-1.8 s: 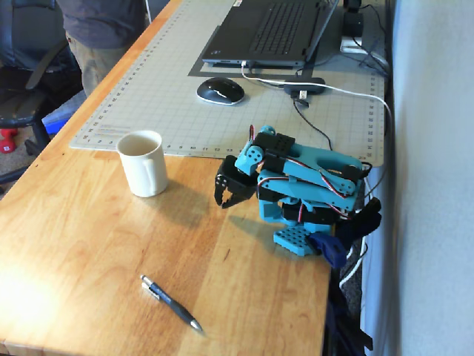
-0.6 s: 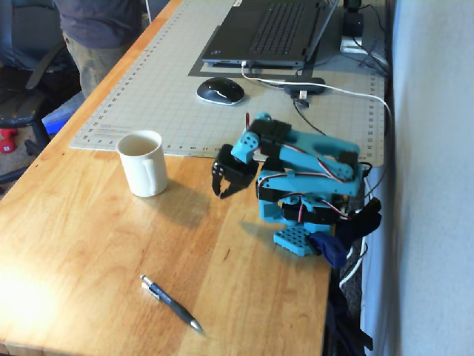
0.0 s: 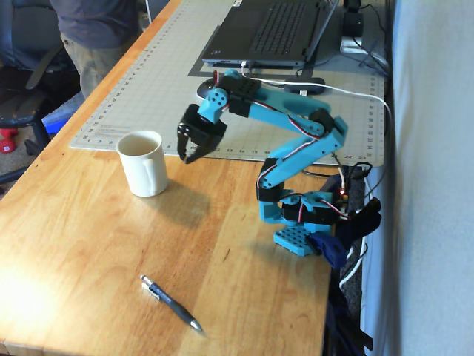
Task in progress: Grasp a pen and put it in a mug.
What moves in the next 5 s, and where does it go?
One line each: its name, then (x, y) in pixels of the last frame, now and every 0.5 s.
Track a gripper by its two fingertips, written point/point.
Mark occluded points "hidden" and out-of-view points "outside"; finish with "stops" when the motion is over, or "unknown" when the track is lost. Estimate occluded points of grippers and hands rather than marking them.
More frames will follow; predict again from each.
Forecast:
black and silver pen: (172, 304) (172, 304) (172, 304) (172, 304) (172, 304) (172, 304) (171, 304) (171, 304) (171, 303) (162, 293) (144, 263)
gripper: (184, 164)/(184, 164) (153, 187)/(153, 187) (153, 220)/(153, 220) (161, 245)/(165, 240) (151, 262)/(168, 251) (145, 288)/(163, 275) (155, 296)/(173, 281) (155, 297)/(173, 282) (156, 297)/(162, 292) (156, 297)/(162, 292) (127, 266)/(132, 262)

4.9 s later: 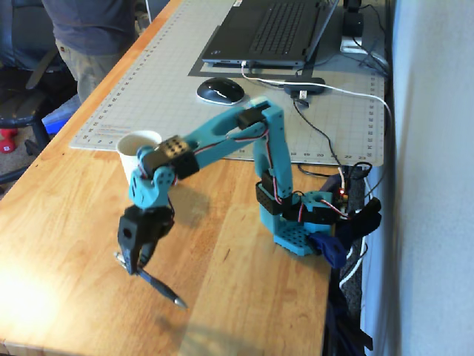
black and silver pen: (150, 280) (119, 192) (114, 131) (116, 77) (125, 96) (130, 109) (132, 134) (135, 146) (138, 151) stops
gripper: (133, 276)/(139, 272) (106, 193)/(107, 189) (74, 86)/(77, 82) (107, 65)/(111, 62) (115, 85)/(120, 82) (120, 97)/(124, 94) (122, 128)/(126, 125) (112, 128)/(124, 118) (99, 106)/(106, 88) (138, 124)/(132, 111) (183, 157)/(178, 152)

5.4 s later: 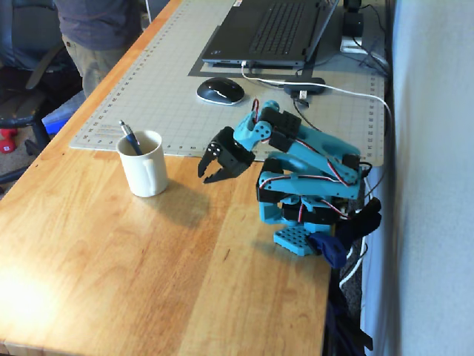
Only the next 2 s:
gripper: (201, 182)/(199, 180) (216, 197)/(214, 196) (216, 210)/(214, 209) stops

